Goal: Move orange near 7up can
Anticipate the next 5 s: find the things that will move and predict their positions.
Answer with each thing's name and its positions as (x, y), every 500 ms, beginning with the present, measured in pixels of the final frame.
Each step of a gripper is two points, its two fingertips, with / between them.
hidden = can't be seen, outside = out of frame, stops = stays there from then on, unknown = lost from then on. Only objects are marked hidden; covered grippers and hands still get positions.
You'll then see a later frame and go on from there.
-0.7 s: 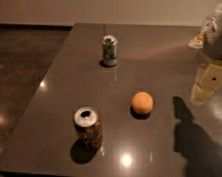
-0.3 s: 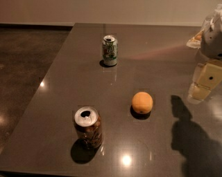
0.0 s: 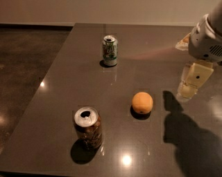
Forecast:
orange: (142, 103) (142, 103) (142, 103) (142, 103) (142, 103) (141, 98) (138, 84) (132, 74) (126, 68) (122, 65) (123, 64)
robot gripper: (182, 99)/(177, 47) (166, 110)/(157, 59) (156, 120)/(143, 69) (149, 119)/(138, 80) (144, 115)/(136, 87) (140, 105)/(135, 87) (137, 90)/(133, 73) (130, 79)/(129, 64) (123, 72)/(124, 59) (118, 68)/(121, 57) (120, 67)/(123, 56)

